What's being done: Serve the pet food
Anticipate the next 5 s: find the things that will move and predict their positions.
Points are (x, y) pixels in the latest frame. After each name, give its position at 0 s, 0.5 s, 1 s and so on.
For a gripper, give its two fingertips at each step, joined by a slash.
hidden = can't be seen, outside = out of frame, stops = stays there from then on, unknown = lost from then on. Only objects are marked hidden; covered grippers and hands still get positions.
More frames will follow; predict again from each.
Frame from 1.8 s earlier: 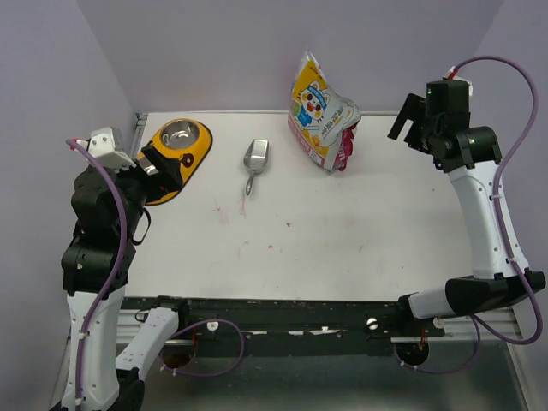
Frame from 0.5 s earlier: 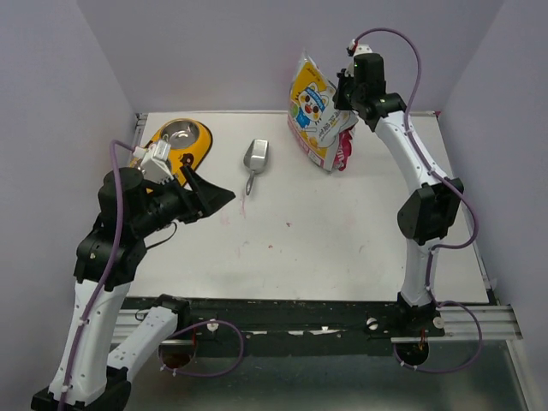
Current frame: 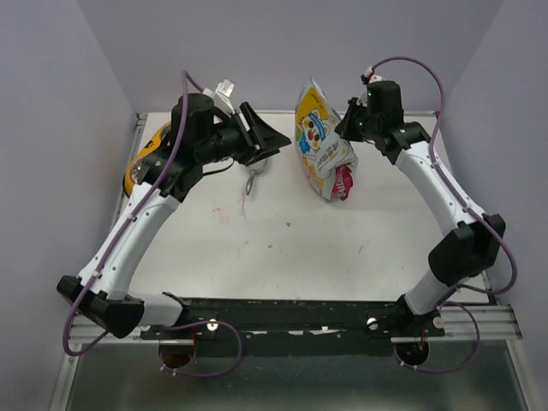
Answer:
colorful pet food bag: (325, 146) (320, 195) stops
robot's left gripper: (280, 149)/(290, 140) (312, 160)/(326, 147) (310, 169)/(329, 156) (316, 167)/(322, 163) (325, 164)/(325, 164) stops
robot's right gripper: (334, 130)/(335, 131) (320, 187)/(321, 187) (320, 188)/(321, 187) (319, 187)/(320, 187) (319, 179)/(329, 177) (324, 172)/(333, 171) (324, 184)/(333, 182) (325, 189)/(332, 187) (326, 188)/(330, 188) (334, 186)/(335, 186) (329, 190)/(334, 189)

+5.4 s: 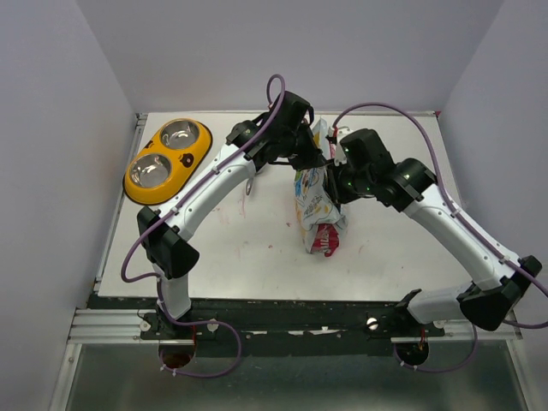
robot's left gripper: (327, 163)/(327, 163) (320, 163)/(331, 157) (303, 175)/(314, 171) (316, 179)/(324, 177) (325, 179)/(327, 179) (315, 177)/(315, 177) (316, 178)/(316, 178) (316, 177)/(316, 177) (314, 177)/(314, 177) (311, 164)/(322, 162) (317, 164)/(319, 164)
robot's right gripper: (324, 196)/(332, 193) (326, 192)/(328, 192) (323, 194)/(324, 193) (322, 194)/(324, 194) (324, 194)/(325, 194) (333, 190)/(335, 189) (319, 165)/(330, 163) (325, 168)/(347, 167) (344, 163)/(348, 163) (338, 166)/(339, 166) (338, 165)/(339, 165)

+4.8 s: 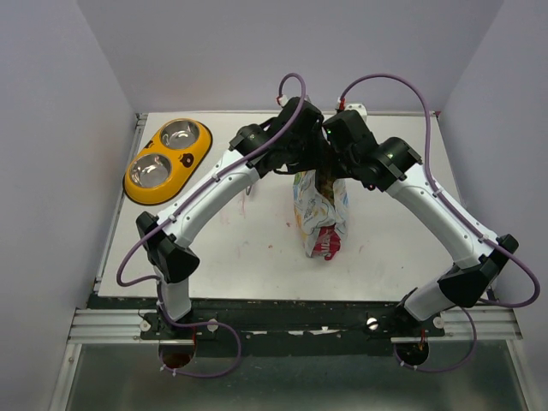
colorful pet food bag: (322, 193) (323, 193) (323, 193) (335, 193) (366, 197) (335, 211) (330, 215) (332, 226) (336, 223) (343, 224) (344, 226)
robot's left gripper: (311, 167)/(326, 164) (313, 160)/(313, 160) (311, 160)/(311, 160) (322, 162)/(322, 162) (331, 175)/(331, 175) (262, 187)/(277, 187) (254, 195)/(266, 192) (252, 205)/(262, 201) (242, 199)/(255, 195) (235, 181)/(249, 172) (249, 186)/(256, 176)
robot's right gripper: (336, 166)/(338, 166) (343, 166)/(347, 166) (335, 171)/(349, 170) (363, 167)/(365, 167) (372, 169)/(374, 169) (324, 197)/(325, 197) (311, 204)/(312, 204) (314, 222)/(315, 221) (322, 215)/(324, 215) (333, 213)/(334, 213) (336, 214)/(337, 213)

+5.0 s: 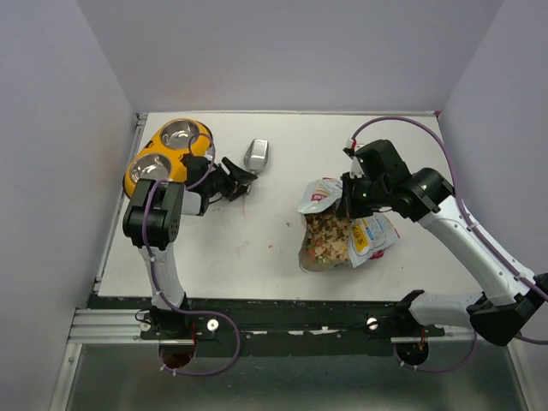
colorful pet food bag: (344, 226) (343, 224) (342, 223) (341, 220) (337, 214) (335, 215) (331, 218) (330, 218) (331, 219) stops
metal scoop: (255, 163) (255, 161) (257, 155) (256, 165) (252, 224) (276, 239) (283, 234) (296, 225) (304, 220) (308, 218) (305, 223)
robot's left gripper: (249, 186)/(256, 176) (255, 179)/(260, 170) (255, 168)/(257, 165) (249, 181)/(253, 180) (230, 253)/(234, 252) (254, 260)/(258, 259) (265, 250)/(269, 248) (284, 240)/(288, 238) (294, 237)/(298, 235) (291, 235)/(294, 235) (284, 245)/(287, 245)
robot's right gripper: (336, 214)/(337, 213) (336, 208)/(338, 208) (339, 205)/(340, 205) (339, 197)/(340, 197) (332, 186)/(334, 186) (330, 185)/(331, 184) (318, 196)/(320, 195) (316, 199)/(317, 199) (323, 200)/(325, 199) (332, 194)/(334, 194) (336, 192)/(337, 192)

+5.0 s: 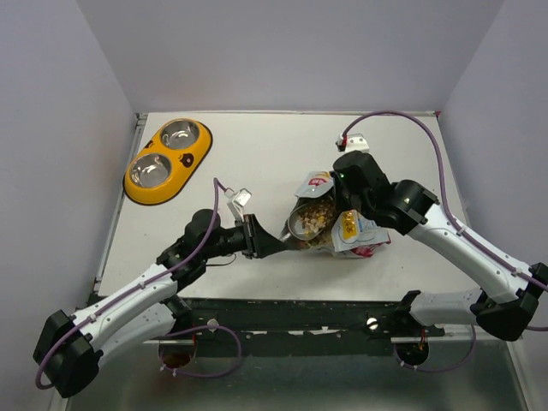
colorful pet food bag: (335, 218) (336, 218) (337, 218) (337, 218) (337, 218) (338, 219) (340, 221) (341, 222) (345, 227) stops
metal scoop: (305, 223) (302, 225) (298, 227) (295, 227) (285, 220) (266, 168) (216, 143) (160, 153) (146, 174) (145, 180) (135, 181)
robot's left gripper: (284, 244)/(287, 245) (282, 244)/(285, 244) (276, 250)/(279, 250) (272, 251)/(274, 250) (261, 249)/(263, 248) (252, 203)/(253, 201) (212, 158)/(214, 154) (159, 174)/(161, 170) (153, 195)/(154, 192) (149, 198)/(150, 193) (139, 195)/(140, 190)
robot's right gripper: (336, 192)/(337, 192) (337, 191)/(338, 191) (337, 191)/(339, 191) (337, 192)/(339, 191) (337, 191)/(339, 191) (339, 192)/(341, 192) (341, 193)/(343, 193) (342, 196)/(343, 196) (342, 204)/(343, 203) stops

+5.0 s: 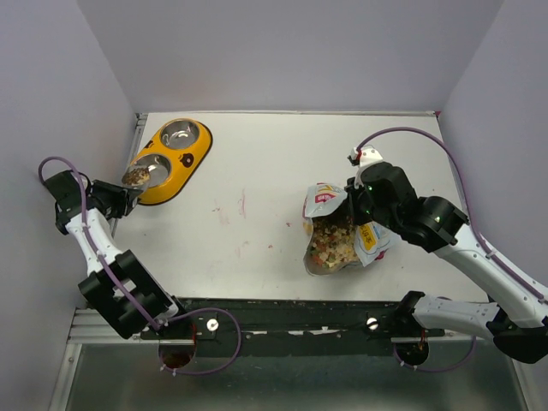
colorful pet food bag: (347, 229) (347, 229) (347, 229) (347, 229) (347, 229) (347, 229) (347, 229) (341, 226) (336, 224) (334, 224) (324, 224)
metal scoop: (135, 181) (141, 183) (144, 176) (142, 173) (140, 172) (149, 170) (149, 170) (180, 160) (230, 177) (273, 227) (280, 229)
robot's left gripper: (140, 195)/(140, 190) (143, 193)/(145, 189) (141, 183)/(144, 179) (139, 175)/(142, 172) (138, 177)/(143, 175) (142, 173)/(147, 172) (145, 172)/(151, 171) (159, 174)/(163, 171) (236, 213)/(239, 212) (251, 256)/(254, 255) (260, 247)/(265, 247)
robot's right gripper: (343, 205)/(344, 205) (342, 205)/(344, 204) (343, 204)/(344, 204) (343, 203)/(345, 203) (343, 203)/(345, 203) (343, 203)/(345, 203) (343, 203)/(344, 202) (345, 198)/(347, 197) (343, 187)/(344, 186) (334, 191)/(336, 191) (319, 194)/(321, 193)

